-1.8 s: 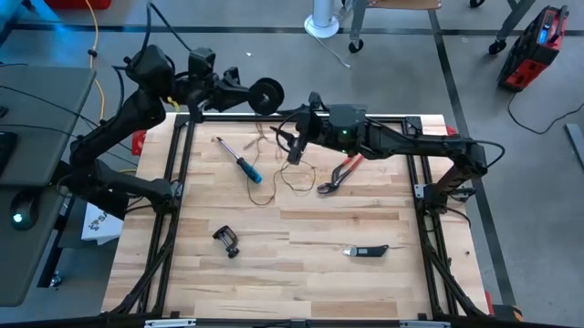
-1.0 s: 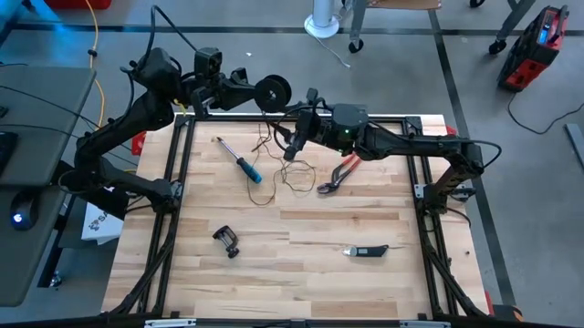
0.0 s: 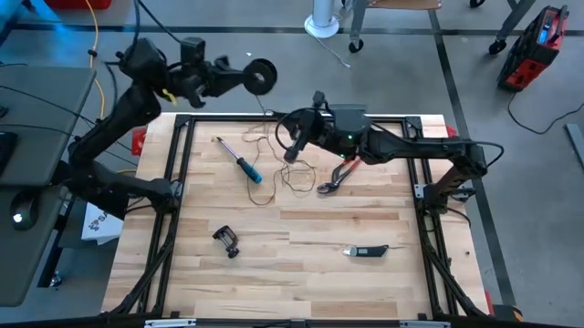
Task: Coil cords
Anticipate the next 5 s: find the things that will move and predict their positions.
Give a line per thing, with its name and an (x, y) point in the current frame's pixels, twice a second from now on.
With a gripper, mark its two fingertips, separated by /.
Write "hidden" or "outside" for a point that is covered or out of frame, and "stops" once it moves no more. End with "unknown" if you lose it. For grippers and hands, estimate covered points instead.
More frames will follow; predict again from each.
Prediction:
black wire spool: (260, 77) (231, 65) (226, 58) (227, 60) (226, 60) (262, 87) (269, 90) (267, 87) (270, 89) (264, 89) (257, 88)
thin tan cord: (276, 164) (283, 161) (280, 165) (271, 164) (269, 164) (276, 175) stops
robot's left gripper: (251, 76)/(251, 76) (224, 66)/(224, 66) (219, 60)/(219, 60) (220, 62)/(220, 62) (217, 61)/(217, 61) (251, 85)/(251, 85) (254, 87)/(254, 87) (254, 82)/(254, 82) (262, 86)/(262, 86) (261, 87)/(261, 87) (250, 86)/(250, 86)
robot's right gripper: (273, 113)/(274, 113) (305, 139)/(305, 139) (323, 168)/(323, 168) (335, 190)/(335, 189) (282, 138)/(289, 126) (258, 143)/(258, 132) (262, 143)/(262, 132) (262, 137)/(263, 126) (261, 138)/(262, 128) (262, 136)/(262, 131) (272, 141)/(272, 141)

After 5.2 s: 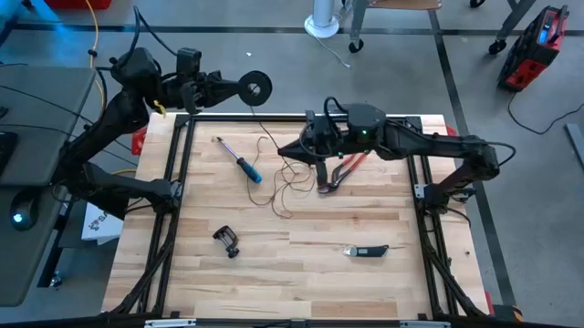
black wire spool: (255, 88) (254, 115) (266, 130) (286, 137) (294, 117) (272, 85) (263, 77) (270, 81) (271, 81) (260, 80) (258, 112)
robot's left gripper: (246, 86)/(246, 86) (245, 119)/(245, 119) (255, 137)/(255, 137) (278, 144)/(278, 144) (289, 113)/(289, 113) (259, 75)/(259, 75) (251, 81)/(251, 81) (258, 80)/(258, 80) (259, 79)/(259, 79) (251, 78)/(251, 78) (251, 108)/(251, 108)
robot's right gripper: (278, 151)/(278, 151) (288, 146)/(288, 146) (295, 130)/(295, 130) (287, 120)/(287, 120) (276, 117)/(276, 117) (272, 134)/(273, 130) (270, 136)/(273, 121) (268, 137)/(271, 124) (269, 130)/(269, 129) (283, 148)/(283, 148) (304, 129)/(304, 129)

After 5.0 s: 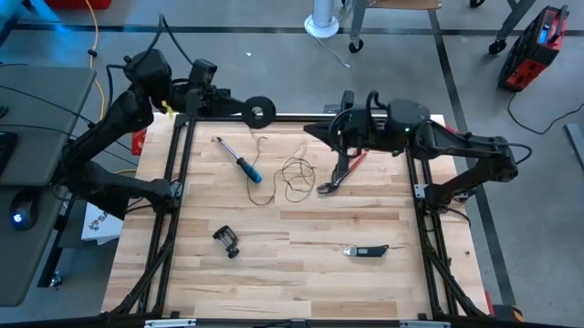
black wire spool: (258, 112) (259, 106) (260, 100) (261, 97) (261, 97) (263, 96) (277, 110) (292, 124) (307, 138) (297, 100) (271, 85)
robot's left gripper: (251, 108)/(251, 108) (255, 112)/(255, 112) (251, 95)/(251, 95) (251, 94)/(251, 94) (251, 94)/(251, 94) (254, 93)/(254, 93) (256, 114)/(256, 114) (276, 139)/(276, 139) (298, 133)/(298, 133) (286, 94)/(286, 94) (260, 83)/(260, 83)
robot's right gripper: (304, 129)/(304, 129) (304, 125)/(304, 125) (269, 150)/(272, 136) (262, 150)/(265, 136) (263, 145)/(264, 138) (277, 148)/(277, 148) (308, 134)/(308, 134) (305, 116)/(305, 116) (286, 123)/(286, 123) (284, 127)/(284, 127) (285, 136)/(285, 133)

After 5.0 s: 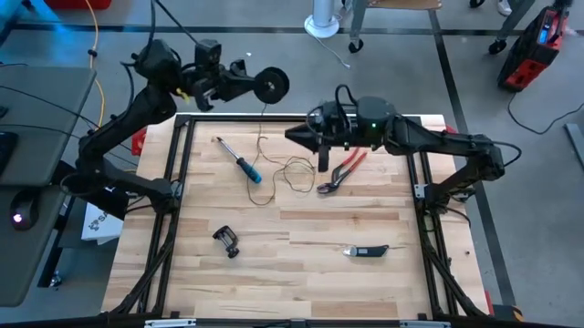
black wire spool: (271, 85) (259, 77) (258, 75) (257, 74) (259, 78) (270, 102) (282, 127) (282, 130) (265, 101) (248, 72) (245, 61)
robot's left gripper: (260, 83)/(260, 83) (249, 77)/(249, 77) (255, 78)/(255, 78) (255, 77)/(255, 77) (245, 75)/(245, 75) (246, 105)/(246, 105) (267, 133)/(267, 133) (286, 132)/(286, 132) (285, 100)/(285, 100) (246, 65)/(246, 65) (234, 63)/(234, 63)
robot's right gripper: (285, 136)/(285, 133) (273, 144)/(275, 130) (262, 144)/(265, 132) (262, 140)/(264, 134) (279, 148)/(279, 148) (305, 131)/(305, 131) (304, 113)/(304, 113) (285, 115)/(285, 115) (274, 125)/(274, 125) (276, 138)/(276, 137) (274, 129)/(278, 116)

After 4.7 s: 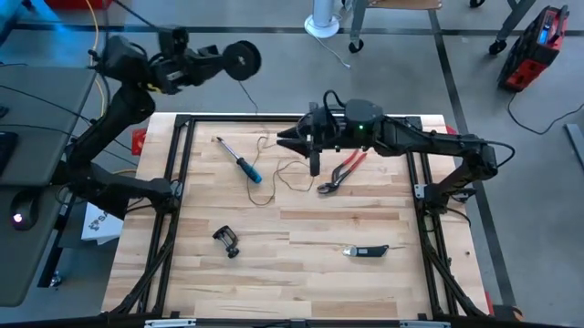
black wire spool: (242, 60) (246, 62) (249, 64) (249, 65) (249, 68) (255, 72) (255, 72) (253, 85) (252, 108) (267, 115) (294, 111)
robot's left gripper: (233, 62)/(233, 62) (237, 64)/(237, 64) (238, 63)/(238, 63) (238, 63)/(238, 63) (238, 66)/(238, 66) (245, 71)/(245, 71) (244, 70)/(244, 70) (237, 63)/(237, 63) (234, 101)/(234, 101) (265, 120)/(265, 120) (292, 114)/(292, 114)
robot's right gripper: (277, 141)/(278, 135) (267, 129)/(272, 117) (261, 126)/(266, 114) (260, 128)/(264, 117) (259, 126)/(263, 114) (259, 127)/(262, 116) (260, 127)/(262, 120) (269, 139)/(269, 139) (298, 122)/(298, 122) (298, 99)/(298, 99) (278, 104)/(278, 104)

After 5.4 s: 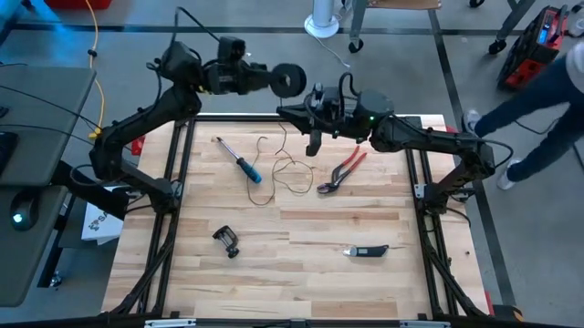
black wire spool: (288, 80) (272, 65) (269, 69) (254, 61) (253, 62) (253, 61) (254, 60) (246, 67) (243, 88) (268, 116) (293, 143)
robot's left gripper: (277, 76)/(277, 76) (258, 57)/(258, 57) (257, 64)/(257, 64) (242, 59)/(242, 59) (241, 60)/(241, 60) (242, 59)/(242, 59) (242, 59)/(242, 59) (236, 61)/(236, 61) (224, 90)/(224, 90) (255, 119)/(255, 119) (287, 140)/(287, 140)
robot's right gripper: (276, 111)/(276, 111) (277, 107)/(277, 107) (278, 104)/(278, 104) (275, 129)/(276, 121) (264, 136)/(268, 125) (264, 132)/(266, 124) (265, 126)/(266, 124) (272, 135)/(272, 135) (304, 121)/(304, 121) (313, 97)/(313, 97) (305, 100)/(305, 100)

